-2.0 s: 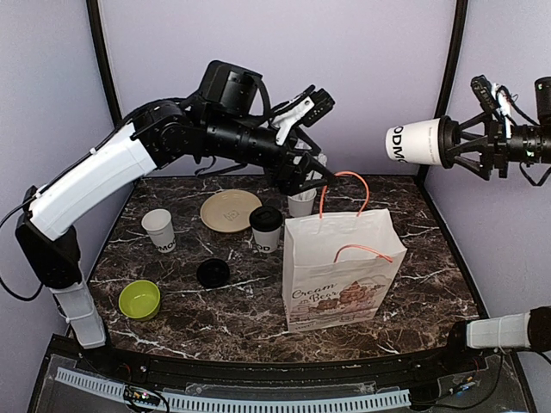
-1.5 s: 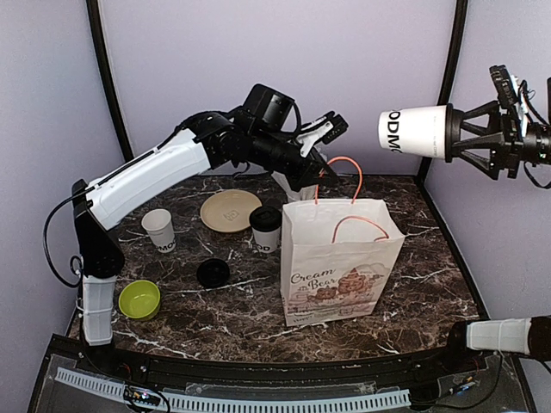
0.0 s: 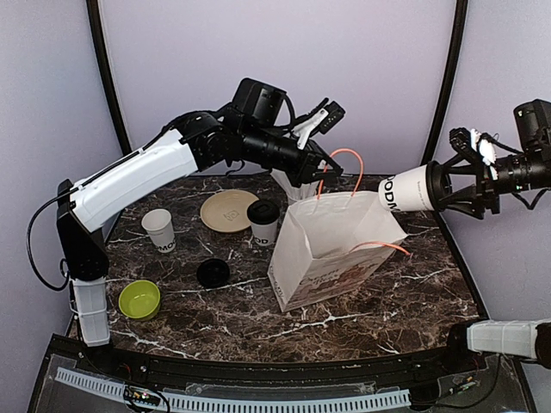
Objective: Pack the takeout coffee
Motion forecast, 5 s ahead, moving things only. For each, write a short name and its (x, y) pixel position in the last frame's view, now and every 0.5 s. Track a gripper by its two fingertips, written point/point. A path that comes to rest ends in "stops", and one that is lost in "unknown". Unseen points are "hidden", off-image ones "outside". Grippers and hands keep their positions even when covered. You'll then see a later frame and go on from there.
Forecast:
white paper bag with orange handles: (331, 249) (324, 234) (319, 237) (319, 237) (319, 238) (320, 240) (323, 247) (327, 255) (332, 261) (332, 259) (328, 257)
white coffee cup with black lid: (412, 190) (402, 187) (376, 215) (352, 212) (341, 225) (332, 238) (332, 245) (335, 249) hidden hidden hidden
robot's left gripper: (340, 172)/(340, 173) (338, 170)/(338, 171) (341, 173)/(341, 174) (341, 175)/(341, 176) (340, 171)/(341, 173) (327, 172)/(343, 199) (270, 138)/(294, 167) (261, 145)/(286, 170) (258, 138)/(283, 159) (242, 135)/(267, 154) (245, 141)/(268, 160)
robot's right gripper: (440, 201)/(442, 170) (435, 194)/(435, 164) (405, 223)/(401, 191) (375, 221)/(373, 188) (361, 236)/(355, 202) (352, 248)/(344, 214) (328, 260)/(318, 226) (355, 253)/(347, 220) (354, 271)/(345, 237) (310, 264)/(305, 229) (335, 268)/(328, 234)

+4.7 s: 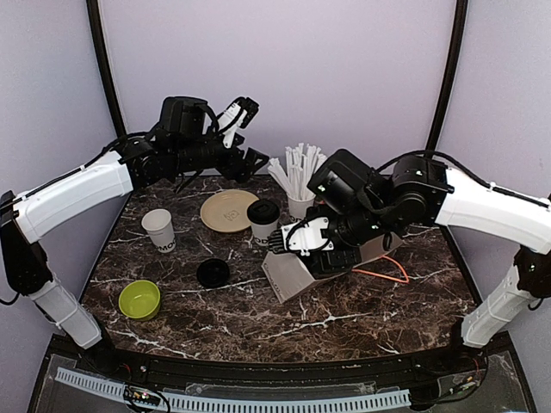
white paper bag with orange handles: (328, 257) (328, 256) (327, 255) (329, 257) (331, 260) (333, 260) (332, 258) (330, 256) (339, 248) (350, 243) (352, 245)
white coffee cup with black lid: hidden hidden (344, 236) (348, 240) (350, 243) (352, 241) (350, 239) (348, 237) (350, 240) (354, 245) (360, 248)
robot's left gripper: (243, 141)/(267, 160) (251, 149)/(272, 166) (311, 188)/(331, 210) (315, 203)/(333, 221) (324, 211)/(340, 226) (324, 214)/(341, 227) (321, 214)/(339, 226) (323, 216)/(326, 218) (321, 210)/(321, 210) (314, 195)/(314, 196) (317, 197)/(318, 197)
robot's right gripper: (313, 266)/(307, 231) (347, 254)/(342, 219) (361, 243)/(357, 209) (364, 247)/(360, 213) (366, 248)/(363, 213) (366, 247)/(363, 213) (365, 247)/(363, 213) (360, 243)/(360, 209) (365, 245)/(363, 211) (375, 250)/(370, 216) (385, 256)/(377, 223)

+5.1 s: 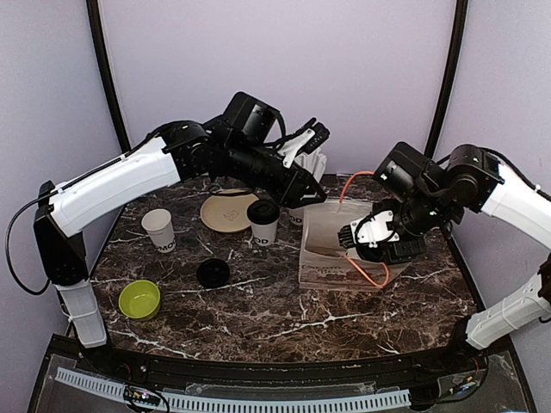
white paper bag with orange handles: (353, 245) (356, 258) (358, 270) (360, 282) (359, 280) (358, 278) (357, 274) (353, 263) (343, 245) (343, 237) (343, 238)
white coffee cup with black lid: (362, 249) hidden hidden hidden hidden (369, 261) (365, 262) (362, 262) hidden hidden hidden
robot's left gripper: (315, 191)/(325, 199) (271, 139)/(289, 150) (258, 159)/(275, 168) (258, 159)/(275, 166) (258, 161)/(274, 168) (260, 165)/(275, 172) (260, 171)/(275, 178) (260, 172)/(275, 179) (258, 180)/(273, 187) (249, 173)/(264, 179) (242, 169)/(257, 175)
robot's right gripper: (382, 260)/(375, 227) (386, 287)/(376, 255) (388, 283)/(381, 252) (395, 295)/(385, 264) (395, 290)/(386, 260) (387, 280)/(380, 249) (380, 280)/(376, 250) (376, 278)/(371, 249) (364, 261)/(361, 236) (364, 256)/(364, 235) (359, 255)/(361, 233)

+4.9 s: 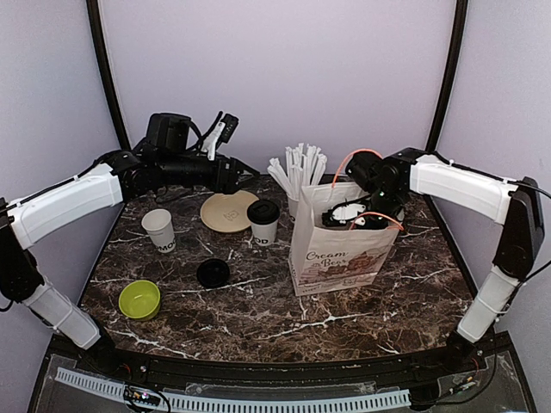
white paper bag with orange handles: (343, 238) (343, 236) (347, 208) (357, 228) (347, 230) (343, 231) (343, 230) (345, 232) (347, 230) (339, 223) (337, 222)
robot's left gripper: (242, 170)/(258, 176) (237, 169)/(254, 176) (240, 178)/(259, 186) (250, 181)/(267, 188) (296, 151)/(305, 156) (331, 160)/(336, 164) (335, 167)/(336, 168) (337, 170)/(338, 170) (331, 156)/(331, 156) (333, 159)/(333, 159) (324, 154)/(331, 155)
robot's right gripper: (359, 256)/(361, 233) (351, 256)/(354, 227) (350, 240)/(353, 211) (359, 256)/(357, 236) (342, 256)/(341, 251) (338, 255)/(337, 251) (336, 254)/(335, 249) (346, 257)/(345, 253) (350, 263)/(350, 263) (329, 242)/(328, 242) (341, 201)/(339, 187)

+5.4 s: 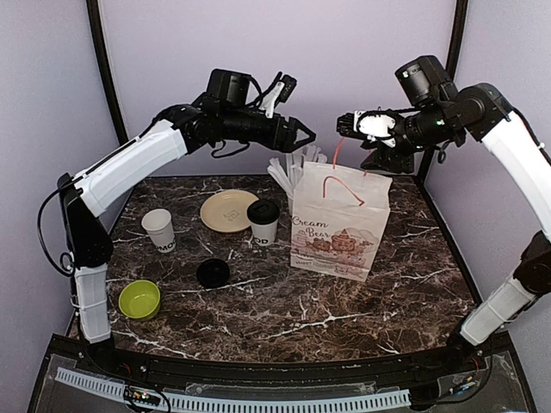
white coffee cup with black lid: (264, 223) (264, 223) (264, 223) (265, 223) (261, 232) (259, 256) (263, 277) (263, 282) stops
robot's left gripper: (295, 131)/(314, 139) (245, 172)/(270, 188) (253, 200)/(275, 211) (256, 204)/(277, 214) (257, 206)/(276, 216) (251, 234)/(269, 249) (256, 254)/(274, 269) (253, 258)/(273, 279) (253, 256)/(272, 278) (256, 261)/(272, 282) (257, 264)/(272, 284)
robot's right gripper: (363, 167)/(365, 147) (387, 164)/(396, 138) (388, 174)/(398, 149) (386, 178)/(396, 153) (386, 178)/(395, 153) (383, 176)/(393, 152) (382, 177)/(392, 153) (381, 179)/(390, 155) (381, 180)/(390, 156) (381, 180)/(390, 156) (383, 154)/(392, 130)

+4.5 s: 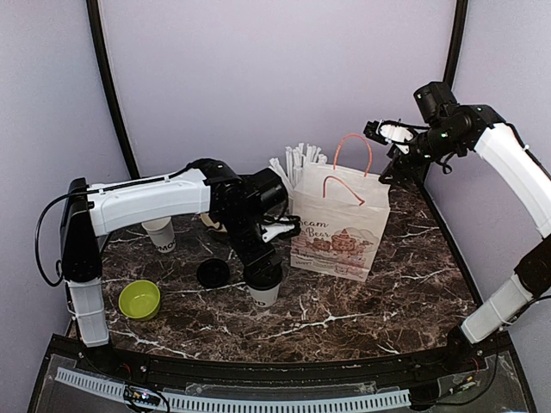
white paper bag with orange handles: (338, 221) (338, 221) (338, 221) (338, 221) (338, 221) (335, 230) (338, 243) (333, 269) (332, 283) (331, 287) (326, 290)
white coffee cup with black lid: hidden hidden hidden hidden hidden (353, 248) (353, 255) (356, 268) (353, 275) (352, 280) hidden
white coffee cup with black lid: (263, 282) (263, 286) (262, 288) (259, 279) (249, 218) (266, 183) (300, 234) hidden hidden hidden hidden
robot's left gripper: (256, 261)/(272, 282) (257, 264)/(272, 284) (257, 265)/(272, 288) (257, 266)/(271, 287) (240, 206)/(259, 228) (241, 152)/(262, 179) (285, 211)/(295, 258) (312, 245)/(312, 288) (317, 261)/(311, 299) (316, 273)/(310, 308) (311, 260)/(308, 294)
robot's right gripper: (381, 180)/(390, 156) (383, 153)/(392, 129) (381, 153)/(391, 131) (372, 154)/(382, 132) (358, 147)/(358, 146) (342, 183)/(342, 183) (351, 213)/(351, 212) (350, 247)/(349, 247) (350, 238)/(349, 238) (343, 247)/(343, 247) (336, 245)/(335, 244)

